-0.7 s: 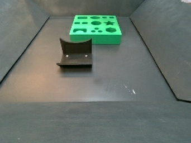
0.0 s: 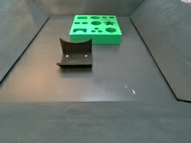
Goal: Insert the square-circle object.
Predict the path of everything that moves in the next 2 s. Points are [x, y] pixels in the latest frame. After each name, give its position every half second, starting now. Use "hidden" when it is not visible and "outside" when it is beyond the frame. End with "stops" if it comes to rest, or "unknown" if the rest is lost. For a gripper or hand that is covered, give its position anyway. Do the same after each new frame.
red square-circle peg: hidden [106, 2] [107, 4] [108, 6] [110, 7]

